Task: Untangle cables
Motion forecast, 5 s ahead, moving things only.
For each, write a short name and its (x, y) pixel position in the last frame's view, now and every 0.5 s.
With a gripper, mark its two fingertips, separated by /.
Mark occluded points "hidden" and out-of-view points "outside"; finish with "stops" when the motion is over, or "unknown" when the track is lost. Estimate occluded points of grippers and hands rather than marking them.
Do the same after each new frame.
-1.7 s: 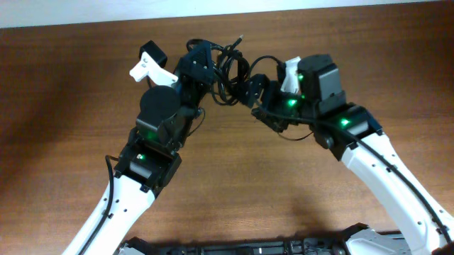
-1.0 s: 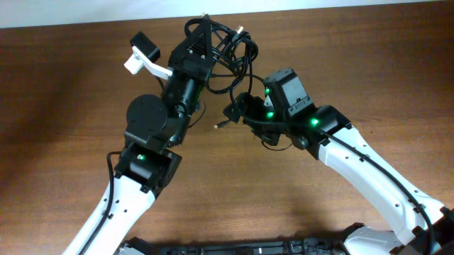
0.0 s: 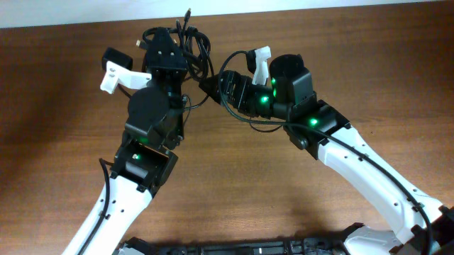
coiled black USB cable: (183, 47) (189, 45) (194, 43) (190, 61) (185, 79) (188, 94) (196, 108) (221, 135) (228, 141) stops
long thin black cable: (194, 61) (200, 62) (206, 62) (196, 79) (186, 97) (187, 113) (197, 129) (220, 146) (226, 150) (225, 150) (228, 147)
robot's left gripper: (163, 31)/(163, 30) (186, 31)/(187, 30) (177, 15)/(177, 15) (175, 34)/(175, 33) (178, 54)/(179, 53) (196, 75)/(196, 76) (194, 77)/(196, 80) (167, 94)/(195, 114) (187, 106)/(213, 131) (190, 102)/(215, 124) (190, 102)/(215, 124)
robot's right gripper: (202, 85)/(223, 95) (202, 76)/(221, 91) (205, 103)/(231, 117) (216, 117)/(246, 127) (229, 105)/(252, 102) (224, 111)/(233, 92) (226, 105)/(226, 105) (235, 113)/(235, 113) (243, 123)/(260, 114) (227, 132)/(242, 123) (229, 134)/(241, 126)

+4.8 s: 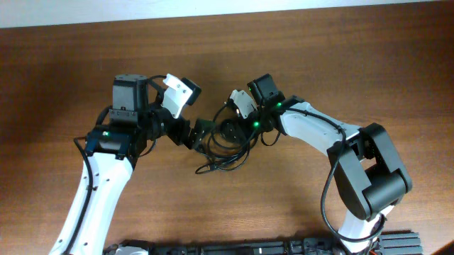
coiled black USB cable: (228, 141) (234, 134) (240, 127) (240, 127) (237, 115) (232, 100) (226, 105) (219, 115) (220, 120) (208, 112) (222, 120)
long thin black cable: (225, 149) (232, 142) (239, 135) (239, 135) (239, 126) (239, 116) (235, 125) (227, 133) (227, 137) (217, 135) (229, 137)
robot's left gripper: (190, 102)/(215, 124) (190, 102)/(215, 124) (190, 102)/(215, 124) (190, 106)/(215, 127) (190, 106)/(215, 127) (205, 96)/(226, 118) (211, 102)/(229, 112) (218, 100)/(218, 100) (227, 109)/(227, 109) (207, 102)/(207, 102) (221, 110)/(221, 110)
robot's right gripper: (228, 135)/(239, 128) (237, 123)/(252, 114) (243, 102)/(260, 92) (257, 110)/(270, 103) (258, 114)/(258, 114) (253, 84)/(253, 84) (238, 89)/(238, 89) (230, 100)/(235, 94) (234, 102)/(238, 94) (247, 88)/(247, 88) (234, 111)/(240, 97)

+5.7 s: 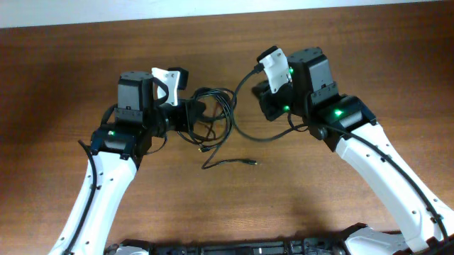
coiled black USB cable: (209, 115) (221, 112) (227, 111) (232, 111) (237, 110) (237, 115) (227, 117) (209, 121) (213, 128) (222, 126) (222, 120)
long thin black cable: (216, 136) (230, 131) (235, 127) (239, 123) (244, 119) (244, 123) (242, 129) (226, 136) (225, 142) (235, 137) (237, 129)
robot's left gripper: (204, 106)/(204, 106) (218, 104)/(218, 104) (231, 106)/(231, 106) (231, 109)/(231, 109) (241, 112)/(241, 112) (240, 104)/(240, 104) (212, 103)/(212, 103) (194, 108)/(194, 108) (218, 120)/(218, 120) (201, 109)/(201, 109) (217, 117)/(217, 117)
robot's right gripper: (253, 91)/(258, 87) (240, 101)/(251, 89) (240, 89)/(252, 76) (242, 80)/(256, 69) (241, 82)/(255, 70) (233, 94)/(245, 79) (238, 95)/(239, 95) (234, 96)/(251, 82) (232, 113)/(234, 103) (238, 105)/(238, 105) (277, 99)/(308, 95)

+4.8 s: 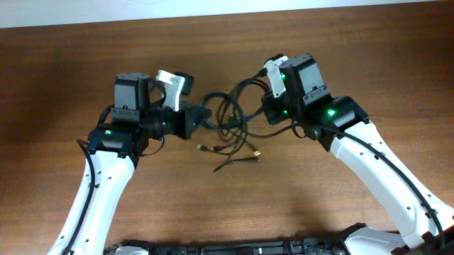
coiled black USB cable: (223, 120) (221, 119) (230, 106) (230, 104) (201, 100) (199, 109) (201, 115) (202, 113) (198, 113) stops
long thin black cable: (238, 129) (236, 130) (243, 109) (261, 117) (249, 128) (220, 122) (214, 122) (209, 119) (206, 119) stops
robot's left gripper: (207, 111)/(207, 111) (219, 115)/(219, 115) (227, 111)/(227, 111) (206, 101)/(206, 101) (184, 91)/(184, 91) (205, 77)/(217, 76) (176, 104)/(209, 98) (127, 121)/(163, 109) (110, 125)/(146, 111) (111, 118)/(149, 121) (124, 117)/(155, 123)
robot's right gripper: (266, 95)/(266, 95) (257, 100)/(292, 94) (248, 79)/(283, 72) (299, 83)/(333, 90) (339, 91)/(369, 108) (332, 94)/(360, 111) (330, 96)/(359, 113) (281, 92)/(309, 99) (189, 98)/(214, 101) (173, 111)/(196, 114) (171, 119)/(196, 121)

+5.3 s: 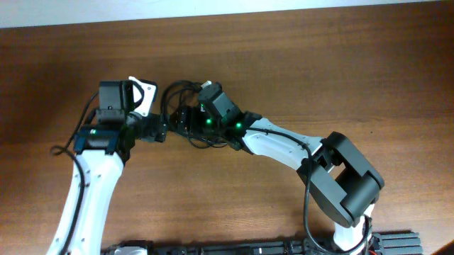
coiled black USB cable: (193, 113) (204, 104) (216, 95) (236, 94) (268, 104) (301, 115) (314, 120) stops
long thin black cable: (201, 119) (211, 103) (220, 86) (243, 82) (287, 95) (330, 108) (351, 119) (358, 127) (363, 128) stops
robot's right gripper: (171, 118)/(195, 122) (179, 120)/(187, 122) (200, 99)/(201, 99) (305, 30)/(305, 30) outside outside outside outside outside (377, 88)/(402, 106) (350, 112)/(380, 124)

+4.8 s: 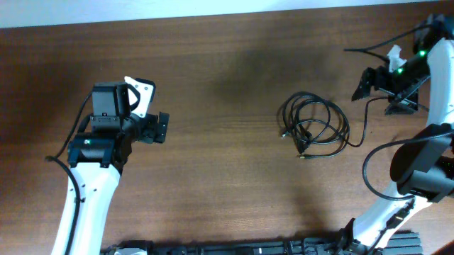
coiled black USB cable: (315, 121) (315, 121) (313, 115) (324, 108) (326, 108) stops
long thin black cable: (362, 127) (362, 129) (363, 112) (382, 91) (384, 102) (379, 114) (380, 127) (387, 139) (392, 144) stops
robot's right gripper: (353, 100)/(383, 112) (360, 126)/(360, 127) (387, 67)/(387, 67) outside outside outside outside outside (446, 76)/outside (377, 114)/(406, 122) (349, 141)/(373, 141)

